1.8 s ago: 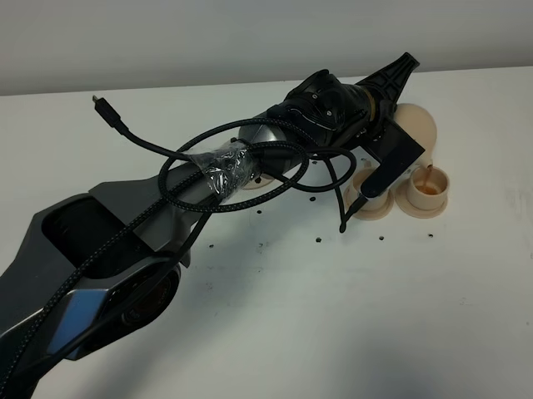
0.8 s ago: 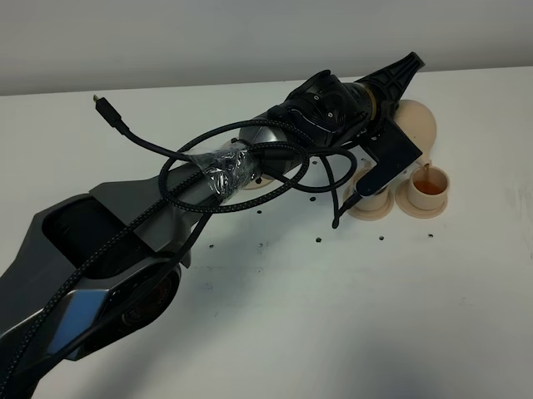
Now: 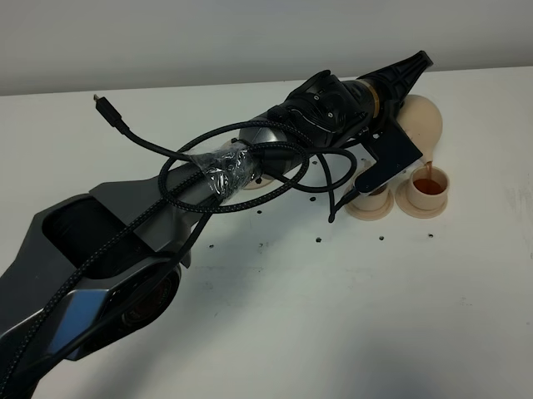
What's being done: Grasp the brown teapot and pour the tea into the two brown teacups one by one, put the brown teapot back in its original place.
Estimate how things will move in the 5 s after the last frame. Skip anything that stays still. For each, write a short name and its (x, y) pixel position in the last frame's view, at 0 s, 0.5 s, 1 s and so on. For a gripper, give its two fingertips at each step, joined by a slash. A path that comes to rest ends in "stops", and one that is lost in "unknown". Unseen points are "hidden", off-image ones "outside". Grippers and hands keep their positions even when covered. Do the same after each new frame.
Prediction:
brown teapot: (414, 125) (414, 125) (414, 125) (416, 126) (419, 126) (421, 126) (420, 131) (419, 128) (415, 121) (400, 149) (388, 183)
black robot gripper: (394, 100)/(397, 103) (395, 99)/(399, 102) (396, 99)/(400, 102) (399, 99)/(402, 102) (401, 99)/(405, 102) (404, 99)/(407, 102) (399, 105)/(402, 108) (392, 109)/(395, 113) (379, 117)/(381, 123) (357, 153)/(359, 159) (348, 187)/(351, 195)

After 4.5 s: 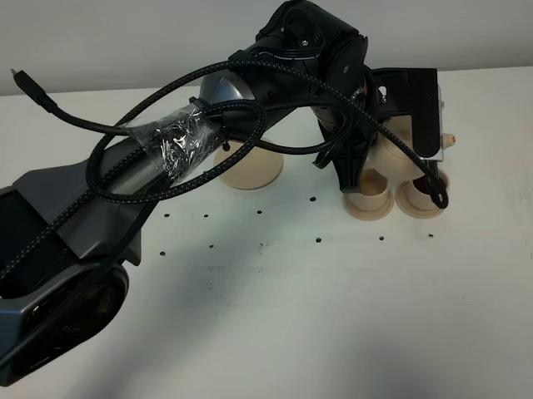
brown teapot: (401, 147) (389, 181) (402, 213) (373, 182) (343, 145) (312, 141) (312, 137) (320, 135) (328, 136) (337, 137) (343, 137)
black robot gripper: (357, 151)/(360, 158) (348, 186)/(352, 193) (363, 217)/(366, 225) (333, 186)/(336, 194) (301, 150)/(305, 157) (274, 142)/(277, 149) (275, 133)/(278, 140) (286, 128)/(288, 134) (298, 124)/(300, 129) (310, 120)/(312, 125) (318, 117)/(321, 122)

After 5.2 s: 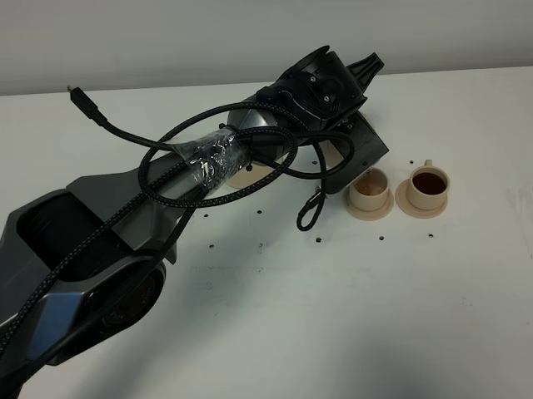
brown teapot: (345, 137) (349, 135) (356, 134) (359, 132) (363, 130) (366, 128) (368, 127) (370, 127) (371, 127) (374, 126) (372, 136)
black robot gripper: (321, 116)/(323, 121) (328, 111)/(330, 116) (338, 108)/(341, 113) (343, 105)/(345, 110) (348, 101)/(351, 106) (354, 98)/(356, 103) (358, 97)/(360, 102) (361, 96)/(363, 101) (364, 96)/(366, 101) (368, 94)/(370, 99) (361, 106)/(363, 111)

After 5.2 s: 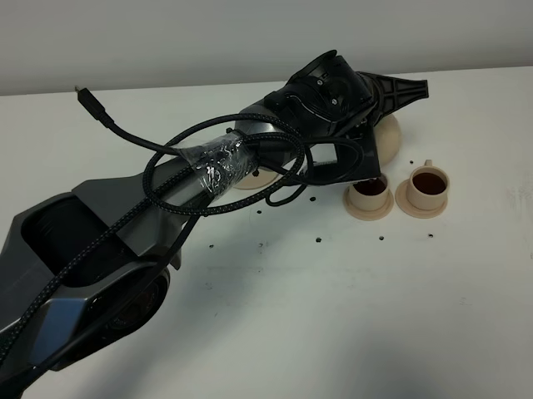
brown teapot: (371, 140) (356, 141) (340, 141) (329, 150) (331, 191) (333, 217) (326, 177) (278, 119) (258, 134) (253, 143) (248, 151)
black robot gripper: (358, 111)/(361, 116) (333, 121)/(335, 127) (307, 131)/(309, 138) (287, 148)/(290, 155) (291, 193)/(294, 200) (294, 223)/(298, 230) (287, 188)/(292, 195) (248, 143)/(255, 147) (236, 159)/(243, 162) (232, 167)/(239, 169) (228, 173)/(235, 176)

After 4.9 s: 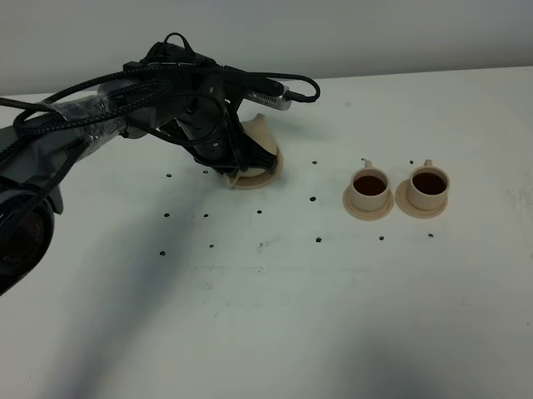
black robot gripper: (228, 173)/(236, 175) (225, 175)/(233, 178) (213, 173)/(237, 178) (186, 174)/(223, 185) (151, 195)/(193, 212) (110, 254)/(151, 269) (46, 351)/(84, 355) (21, 397)/(62, 397) outside outside outside

